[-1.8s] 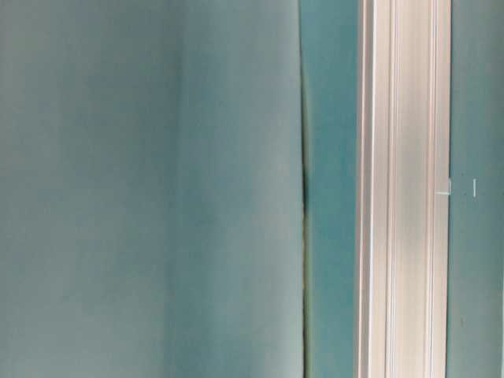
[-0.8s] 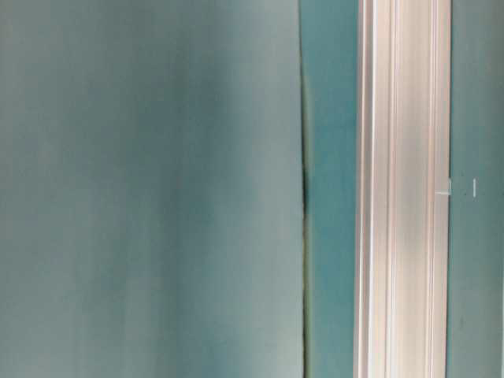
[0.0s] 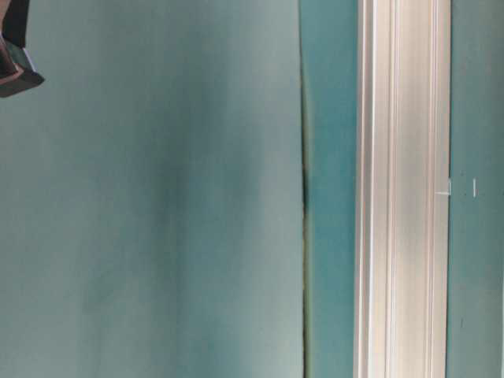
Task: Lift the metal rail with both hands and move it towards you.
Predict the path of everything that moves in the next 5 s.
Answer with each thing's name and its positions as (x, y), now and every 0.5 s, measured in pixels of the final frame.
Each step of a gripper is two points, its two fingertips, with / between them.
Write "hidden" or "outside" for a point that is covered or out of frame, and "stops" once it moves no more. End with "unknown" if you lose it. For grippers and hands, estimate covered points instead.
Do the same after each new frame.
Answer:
silver aluminium rail: (403, 191) (403, 191) (403, 191) (403, 191) (403, 191) (403, 191) (403, 191) (403, 191) (358, 191) (231, 186) (82, 172)
left gripper: outside outside outside (309, 376)/(296, 376) (373, 376)/(359, 374) (402, 376)/(380, 369) (400, 376)/(384, 371) (398, 376)/(387, 372) (354, 376)/(345, 375) (229, 376)/(222, 376) (135, 376)/(129, 376)
right gripper: outside (220, 0)/(211, 0) (258, 0)/(248, 0) (305, 2)/(296, 3) (367, 0)/(353, 2) (402, 0)/(383, 4) (402, 0)/(387, 2) (402, 0)/(391, 0) (357, 0)/(349, 0) (291, 0)/(283, 0) outside

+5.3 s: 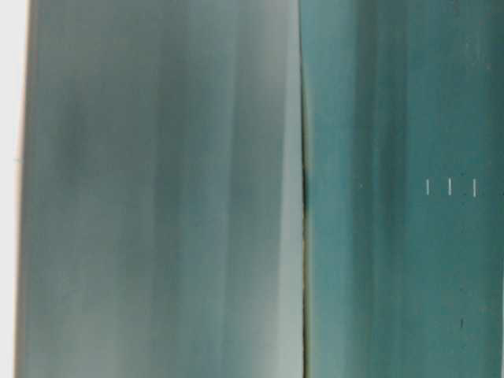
silver aluminium rail: (2, 161) hidden hidden (156, 165) (299, 177) (357, 182) (395, 186) (434, 189) (446, 192) stops
left gripper: outside outside outside (172, 376)/(165, 373) (298, 376)/(290, 376) (349, 376)/(340, 376) (382, 376)/(373, 376) (415, 376)/(406, 376) (427, 376)/(417, 376) stops

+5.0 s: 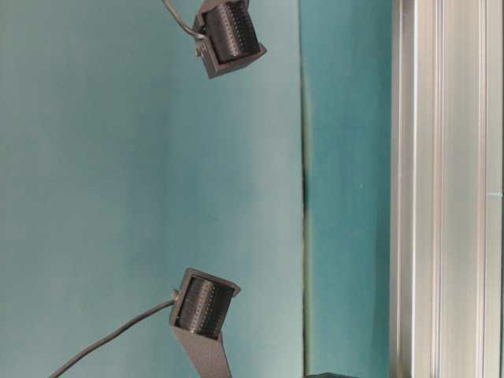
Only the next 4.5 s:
left gripper: (426, 376)/(417, 376) (432, 376)/(418, 376) (419, 376)/(402, 376) (390, 376)/(375, 376) (359, 376)/(345, 376) (208, 376)/(203, 369) (94, 376)/(85, 369) outside outside outside
right gripper: outside outside outside outside (407, 0)/(391, 0) (209, 11)/(200, 9) outside outside outside outside

